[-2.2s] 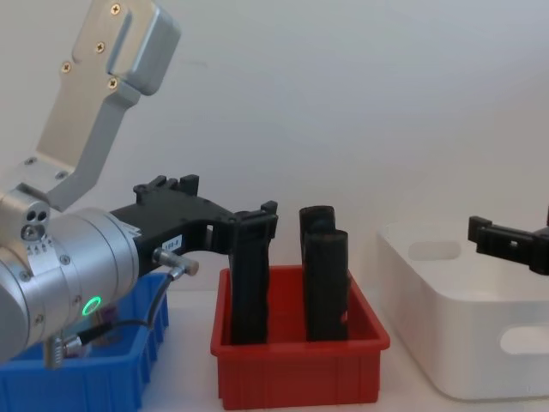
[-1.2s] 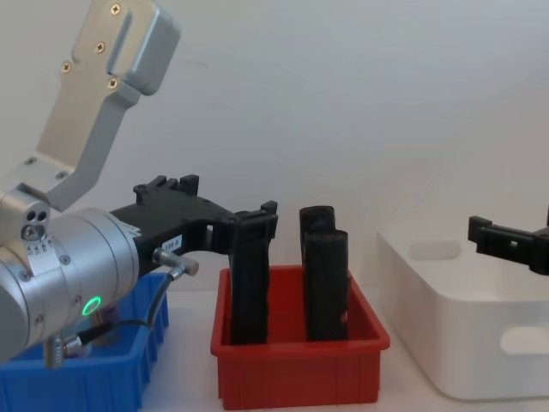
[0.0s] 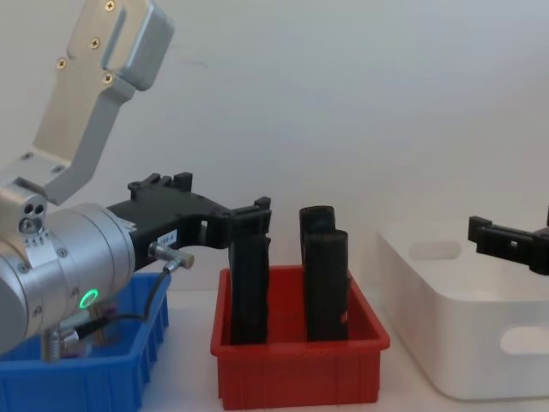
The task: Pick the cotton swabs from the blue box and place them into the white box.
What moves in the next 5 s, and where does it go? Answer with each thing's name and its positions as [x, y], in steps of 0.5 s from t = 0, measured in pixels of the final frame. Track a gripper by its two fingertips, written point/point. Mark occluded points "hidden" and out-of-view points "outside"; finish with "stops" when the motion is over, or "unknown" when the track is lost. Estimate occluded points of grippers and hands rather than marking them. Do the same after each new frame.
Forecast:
cotton swab jar with light blue lid: [67, 345] [67, 345] [67, 345] [67, 345] [67, 345] [70, 344] [77, 333] [94, 301] [126, 259] [177, 221] [218, 198]
left gripper: [184, 182]/[264, 208] [140, 200]/[217, 219] [89, 237]/[165, 250] [58, 269]/[133, 280] [39, 293]/[114, 303] [48, 305]/[105, 312] [61, 301]/[105, 305] [77, 263]/[120, 269] [111, 212]/[154, 219] [165, 173]/[205, 180] [208, 145]/[247, 153]

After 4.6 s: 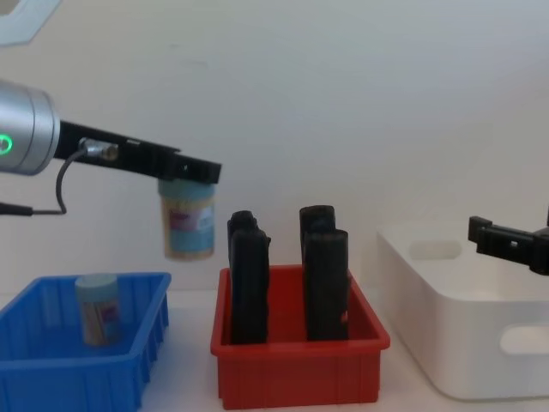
cotton swab jar with light blue lid: [188, 214] [226, 194] [252, 181] [258, 179] [259, 178] [259, 178] [259, 178] [259, 178] [260, 178] [265, 176] [316, 168]
left gripper: [176, 165]/[215, 173] [217, 140]/[254, 148] [244, 123]/[281, 131] [251, 120]/[287, 127] [253, 119]/[289, 126] [253, 118]/[289, 126] [253, 118]/[289, 126] [253, 118]/[289, 126] [249, 117]/[292, 126] [237, 114]/[297, 127] [233, 112]/[298, 127]
right gripper: [474, 228]/[547, 215] [471, 229]/[547, 215] [450, 231]/[526, 214] [395, 232]/[463, 209] [327, 227]/[390, 195] [289, 220]/[346, 190] [264, 212]/[318, 188] [241, 210]/[290, 190] [234, 209]/[275, 193] [238, 206]/[275, 192] [290, 196]/[327, 185]

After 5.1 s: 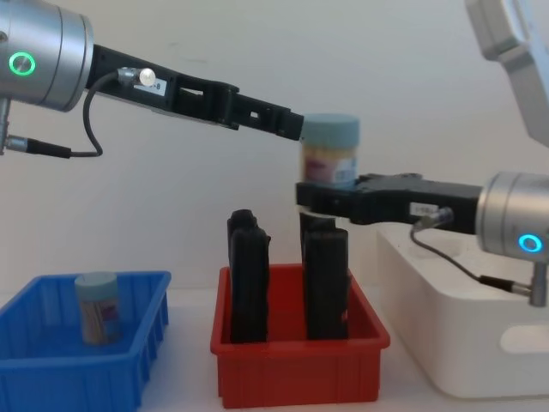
cotton swab jar with light blue lid: [329, 167] [425, 165] [510, 187] [530, 273] [536, 327] [522, 329] stops
left gripper: [233, 112]/[298, 127] [233, 112]/[298, 127] [233, 112]/[298, 127] [233, 112]/[298, 127] [233, 112]/[298, 127] [233, 113]/[298, 127] [233, 113]/[298, 128] [229, 130]/[295, 147] [218, 153]/[287, 177] [206, 170]/[279, 197] [193, 185]/[271, 212]
right gripper: [302, 194]/[340, 184] [396, 191]/[437, 185] [481, 210]/[525, 206] [497, 239]/[540, 237] [506, 250]/[547, 248] [510, 223]/[547, 218] [519, 192]/[547, 186] [515, 189]/[547, 181] [501, 207]/[547, 197] [487, 220]/[547, 208] [474, 229]/[547, 215]

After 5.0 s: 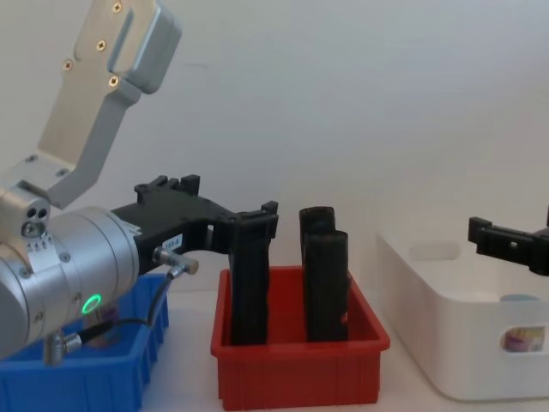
black roll of garbage bags: [327, 301] [327, 301] [327, 301] [327, 301] [327, 301] [326, 301] [325, 301] [327, 298] [329, 294] [344, 261] [366, 209]
right gripper: [474, 229]/[547, 215] [472, 231]/[547, 217] [469, 233]/[546, 218] [434, 238]/[501, 219] [377, 239]/[435, 215] [349, 257]/[394, 230] [320, 276]/[353, 244] [314, 277]/[344, 249] [314, 274]/[342, 251] [328, 237]/[356, 221] [352, 178]/[381, 168]

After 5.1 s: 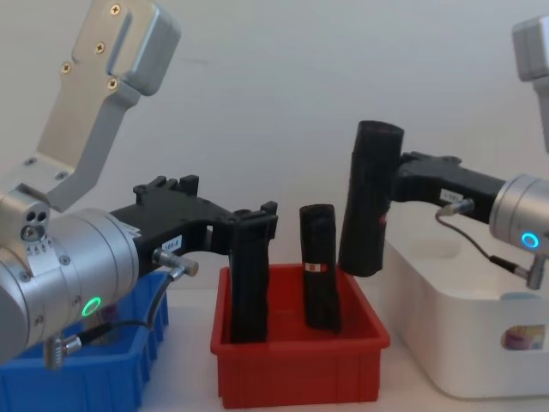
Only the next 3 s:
black roll of garbage bags: [371, 198] [431, 185] [485, 220] [499, 261] [494, 299] stops
right gripper: [357, 166]/[386, 158] [417, 151]/[449, 144] [468, 185]/[503, 178] [481, 217]/[522, 211] [475, 225]/[536, 216] [478, 210]/[542, 201] [483, 190]/[547, 180]

